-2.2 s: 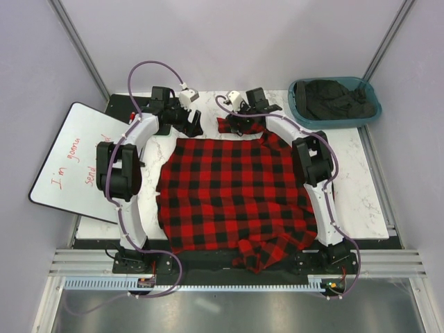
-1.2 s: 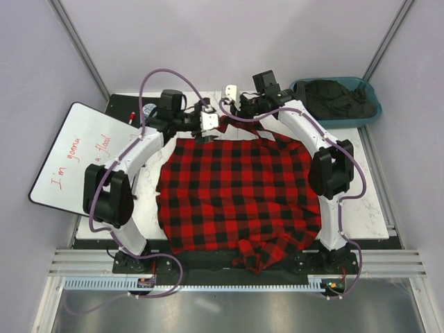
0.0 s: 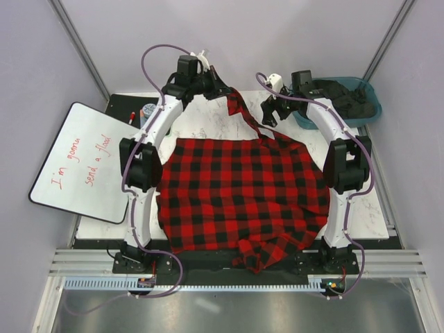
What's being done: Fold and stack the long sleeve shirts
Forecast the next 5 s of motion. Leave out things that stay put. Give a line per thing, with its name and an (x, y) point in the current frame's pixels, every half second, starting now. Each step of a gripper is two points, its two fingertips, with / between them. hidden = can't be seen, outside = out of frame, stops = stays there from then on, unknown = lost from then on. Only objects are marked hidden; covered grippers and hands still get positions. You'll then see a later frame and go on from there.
robot's left gripper: (233, 92)/(233, 92) (231, 93)/(239, 89) (181, 104)/(191, 107) (178, 132)/(187, 138) (177, 134)/(183, 141) (178, 135)/(184, 141) (180, 134)/(183, 139) (180, 137)/(183, 141) (183, 133)/(183, 133) (181, 129)/(181, 129) (178, 143)/(178, 143)
robot's right gripper: (263, 122)/(275, 109) (275, 126)/(287, 114) (283, 138)/(292, 128) (290, 140)/(293, 135) (291, 132)/(291, 132) (292, 129)/(292, 129) (290, 132)/(290, 132) (291, 130)/(291, 130) (291, 126)/(291, 126) (296, 128)/(296, 128) (301, 134)/(301, 134)

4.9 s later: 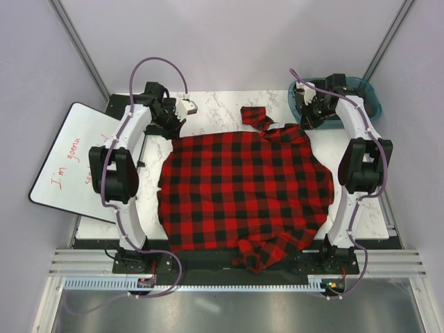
red and black plaid shirt: (244, 190) (244, 199) (244, 202) stops
robot's left gripper: (179, 139)/(179, 139) (175, 157)/(175, 157) (174, 178)/(175, 179) (181, 165)/(184, 170) (194, 179)/(196, 182) (192, 170)/(197, 178) (184, 140)/(196, 152) (182, 147)/(194, 159) (181, 133)/(192, 153) (222, 149)/(222, 177) (228, 145)/(240, 167)
robot's right gripper: (300, 129)/(300, 129) (303, 153)/(303, 153) (303, 173)/(306, 171) (297, 162)/(303, 159) (291, 169)/(292, 168) (287, 167)/(297, 161) (252, 139)/(262, 126) (258, 138)/(258, 137) (255, 125)/(255, 125) (250, 149)/(250, 149) (247, 135)/(247, 135)

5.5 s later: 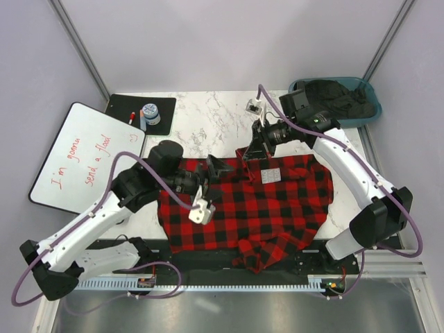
red and black plaid shirt: (244, 205) (244, 205) (244, 205) (244, 205) (244, 205) (244, 205) (244, 205) (244, 205) (244, 205) (245, 198) (246, 193)
robot's left gripper: (234, 170)/(225, 192) (248, 182)/(231, 192) (241, 187)/(241, 187) (247, 191)/(247, 191) (284, 187)/(284, 187) (273, 176)/(273, 176) (210, 160)/(210, 160) (191, 169)/(192, 169) (176, 169)/(187, 173) (177, 161)/(183, 164) (179, 149)/(187, 153)
robot's right gripper: (243, 158)/(243, 158) (237, 173)/(237, 173) (235, 178)/(235, 178) (252, 157)/(259, 144) (275, 141)/(284, 130) (276, 165)/(281, 159) (283, 166)/(290, 159) (288, 168)/(295, 162) (296, 160)/(300, 156) (303, 156)/(305, 154) (309, 141)/(314, 138)

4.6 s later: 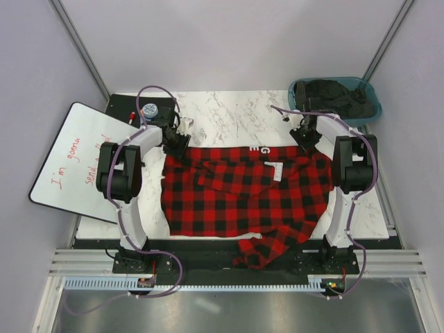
red and black plaid shirt: (246, 196) (246, 193) (247, 189) (248, 179) (248, 179) (248, 179) (248, 177) (246, 171) stops
robot's left gripper: (178, 157)/(184, 160) (180, 154)/(188, 158) (180, 159)/(188, 163) (178, 152)/(188, 160) (216, 214)/(213, 232) (249, 263)/(230, 271) (255, 255)/(255, 255) (246, 127)/(246, 127) (212, 152)/(212, 152) (208, 152)/(208, 152) (216, 156)/(216, 156)
robot's right gripper: (304, 152)/(307, 149) (308, 144)/(313, 140) (304, 160)/(309, 157) (308, 156)/(318, 147) (308, 205)/(313, 198) (301, 188)/(306, 184) (300, 189)/(305, 184) (302, 163)/(310, 156) (306, 170)/(314, 162) (292, 183)/(298, 166) (227, 176)/(234, 153)

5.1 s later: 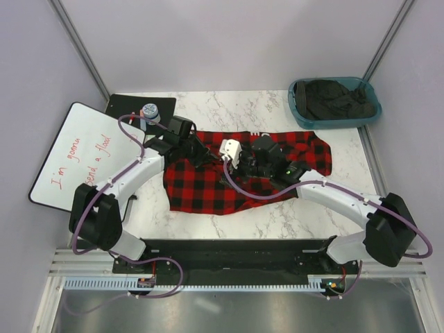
red and black plaid shirt: (243, 169) (243, 169) (243, 169) (243, 169) (243, 170) (245, 173) (249, 182) (251, 188) stops
robot's left gripper: (217, 158)/(217, 158) (217, 161)/(217, 161) (178, 144)/(195, 139) (213, 159)/(212, 187) (231, 183)/(231, 183) (276, 201)/(276, 201) (287, 261)/(283, 265) (243, 204)/(240, 219) (184, 199)/(186, 209) (182, 199)/(183, 210) (181, 204)/(182, 215)
robot's right gripper: (221, 180)/(228, 159) (222, 173)/(224, 167) (229, 170)/(229, 170) (231, 184)/(231, 184) (237, 196)/(234, 188) (286, 149)/(291, 141) (301, 172)/(303, 168) (309, 195)/(311, 191) (314, 203)/(315, 198) (304, 226)/(303, 216) (301, 220)/(301, 220)

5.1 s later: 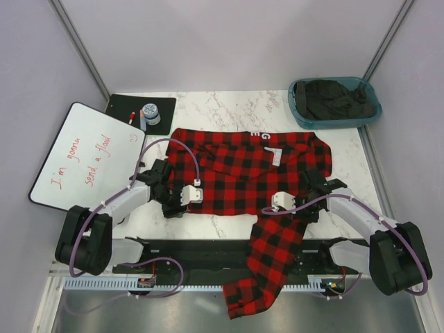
red and black plaid shirt: (251, 189) (251, 190) (253, 185) (255, 178) (255, 177) (255, 177) (255, 177) (255, 177) (253, 186) stops
robot's left gripper: (181, 204)/(182, 216) (180, 210)/(180, 211) (178, 200)/(178, 200) (180, 163)/(180, 163) (181, 160)/(181, 160) (177, 161)/(177, 164) (178, 165)/(180, 169) (187, 180)/(189, 183) (183, 188)/(185, 192) (236, 213)/(227, 235) (269, 261)/(253, 276)
robot's right gripper: (301, 219)/(301, 219) (303, 218)/(303, 218) (305, 207)/(305, 207) (301, 167)/(301, 167) (297, 159)/(297, 159) (304, 162)/(307, 152) (313, 180)/(317, 176) (314, 184)/(316, 183) (316, 203)/(320, 199) (307, 196)/(310, 188) (304, 193)/(308, 186)

